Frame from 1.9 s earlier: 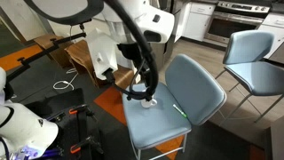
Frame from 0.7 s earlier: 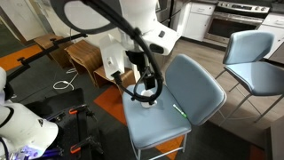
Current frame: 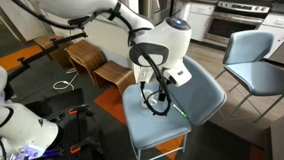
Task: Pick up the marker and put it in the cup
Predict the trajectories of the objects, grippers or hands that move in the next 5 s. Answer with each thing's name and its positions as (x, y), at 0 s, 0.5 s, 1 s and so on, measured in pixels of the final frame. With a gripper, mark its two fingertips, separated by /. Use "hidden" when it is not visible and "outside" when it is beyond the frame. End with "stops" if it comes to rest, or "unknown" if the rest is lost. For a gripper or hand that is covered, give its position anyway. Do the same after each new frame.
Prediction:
gripper: (161, 100)/(162, 85) (167, 97)/(173, 85) (168, 100)/(175, 90) (169, 107)/(175, 98) (170, 113)/(176, 103) (171, 115)/(177, 106) (172, 115)/(177, 105) (173, 113)/(176, 106) (175, 111)/(175, 110) (177, 111)/(177, 111) (179, 111)/(181, 107)

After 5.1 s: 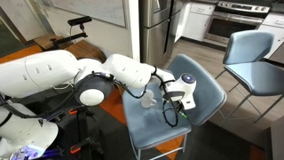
green and white marker: (180, 111) (180, 111) (180, 112) (180, 112) (181, 106) (177, 94) (162, 86) (148, 85) hidden hidden hidden
gripper: (179, 111)/(181, 107) (175, 114)/(180, 105) (176, 113)/(178, 108) (176, 112)/(177, 110) (177, 106)/(178, 104) (175, 94)/(176, 92) (159, 86)/(160, 83) (143, 81)/(145, 79) (138, 85)/(139, 82) (140, 88)/(142, 86) (141, 92)/(145, 86)

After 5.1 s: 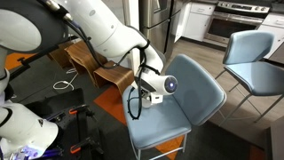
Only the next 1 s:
gripper: (141, 92)/(146, 85) (145, 87)/(149, 76) (145, 82)/(149, 71)

